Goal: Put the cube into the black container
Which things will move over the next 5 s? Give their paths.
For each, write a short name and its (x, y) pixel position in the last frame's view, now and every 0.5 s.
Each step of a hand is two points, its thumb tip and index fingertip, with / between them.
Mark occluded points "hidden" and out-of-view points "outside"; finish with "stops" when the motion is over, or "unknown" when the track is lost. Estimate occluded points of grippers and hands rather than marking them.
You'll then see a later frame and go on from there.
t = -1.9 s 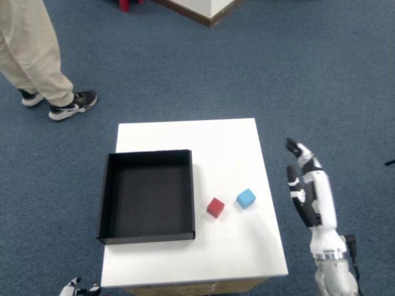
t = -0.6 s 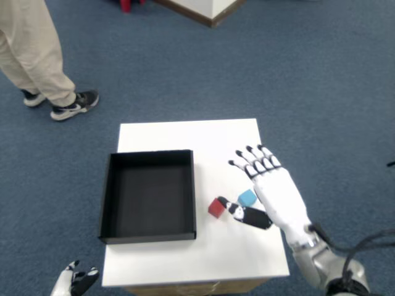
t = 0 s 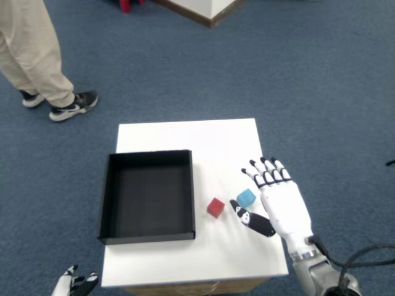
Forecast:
blue cube: (246, 199) (246, 199) (246, 199) (246, 199) (246, 199) (246, 199) (246, 199) (246, 199) (248, 201) (252, 204) (254, 204)
left robot hand: (94, 273)/(77, 266) (97, 266)/(80, 257) (99, 259)/(82, 248) (99, 254)/(83, 242) (99, 250)/(84, 238) (100, 248)/(85, 235) (100, 247)/(86, 233) (102, 245)/(87, 230) (103, 245)/(87, 229) (104, 243)/(91, 228) (105, 242)/(95, 225)
right robot hand: (231, 201)/(242, 170) (236, 203)/(246, 176) (239, 205)/(250, 181) (240, 208)/(252, 185) (240, 209)/(252, 187) (235, 203)/(248, 182) (230, 196)/(244, 177) (230, 196)/(244, 180) (234, 203)/(250, 189) (243, 209)/(259, 195) (246, 209)/(261, 195)

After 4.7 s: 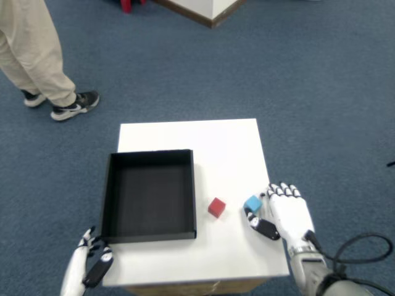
blue cube: (253, 205) (254, 204) (255, 203) (258, 202) (256, 202) (256, 202) (239, 190) (221, 177) stops
left robot hand: (105, 242)/(94, 228) (105, 242)/(96, 224) (105, 241)/(98, 220) (107, 241)/(99, 219) (116, 240)/(99, 218) (118, 239)/(99, 218) stops
right robot hand: (246, 208)/(261, 195) (247, 209)/(262, 195) (250, 210)/(263, 195) (257, 214)/(267, 197) (261, 217)/(266, 213) (247, 217)/(266, 215) (243, 216)/(262, 204) (240, 215)/(259, 191) (236, 208)/(253, 185) (231, 201)/(247, 178) (226, 194)/(241, 171)

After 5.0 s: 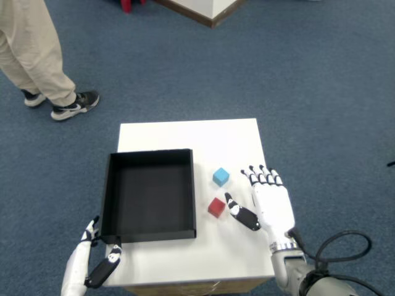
left robot hand: (118, 237)/(98, 216) (118, 237)/(98, 216) (118, 236)/(99, 216) (120, 236)/(101, 216) (121, 238)/(98, 215) (120, 257)/(98, 234) (120, 264)/(98, 240) (120, 265)/(98, 240) (119, 259)/(98, 237) (121, 256)/(98, 241) (121, 252)/(97, 237)
right robot hand: (226, 194)/(241, 171) (222, 187)/(236, 167) (214, 187)/(225, 170) (204, 186)/(215, 168) (206, 184)/(216, 168) (209, 203)/(220, 187) (208, 203)/(219, 187) (204, 199)/(215, 182) (200, 200)/(210, 182) (201, 210)/(211, 191) (203, 211)/(214, 191)

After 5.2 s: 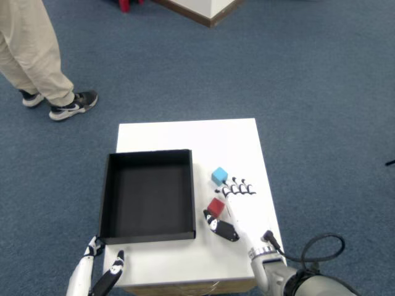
red cube: (216, 208) (216, 208) (216, 208) (216, 208) (216, 208) (216, 208) (216, 208) (216, 209) (216, 212) (217, 215) (219, 216)
right robot hand: (205, 210)/(215, 191) (207, 212)/(218, 192) (209, 214)/(220, 195) (211, 215)/(222, 197) (212, 216)/(223, 197) (212, 216)/(223, 198) (211, 216)/(222, 198) (208, 217)/(219, 200) (206, 217)/(218, 203) (207, 220)/(218, 205) (211, 224)/(220, 207)

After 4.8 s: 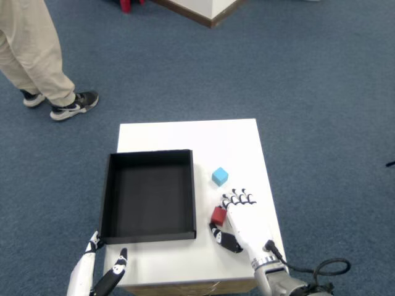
red cube: (218, 216) (219, 216) (220, 215) (220, 208) (211, 196) (199, 189) (185, 182) (171, 175) (149, 178) (136, 186) (135, 190)
left robot hand: (125, 249)/(98, 231) (125, 249)/(99, 231) (125, 249)/(99, 231) (122, 250)/(97, 229) (118, 251)/(95, 230) (118, 256)/(96, 235) (120, 260)/(98, 240) (123, 264)/(100, 245) (126, 263)/(102, 244) stops
right robot hand: (210, 224)/(220, 207) (211, 224)/(219, 207) (213, 222)/(220, 206) (216, 215)/(216, 198) (206, 203)/(205, 186) (193, 197)/(191, 179) (180, 191)/(177, 172) (167, 186)/(162, 165) (149, 191)/(141, 169) (146, 194)/(137, 178) (135, 203)/(135, 171)

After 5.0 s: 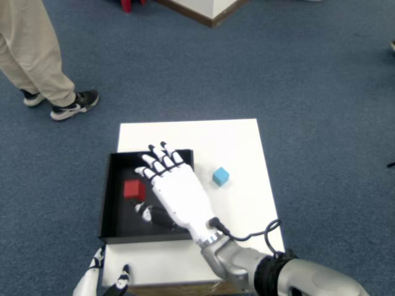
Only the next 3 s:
red cube: (135, 190) hidden (177, 220) stops
left robot hand: (127, 265)/(104, 245) (126, 267)/(104, 247) (114, 268)/(91, 248) (111, 275)/(88, 257) (114, 281)/(91, 264) (115, 282)/(92, 266) (114, 284)/(92, 268)
right robot hand: (135, 203)/(135, 171) (133, 202)/(136, 172) (166, 191)/(179, 154) (241, 183)/(246, 157) (296, 183)/(288, 165) (309, 184)/(296, 164) (316, 190)/(305, 170)

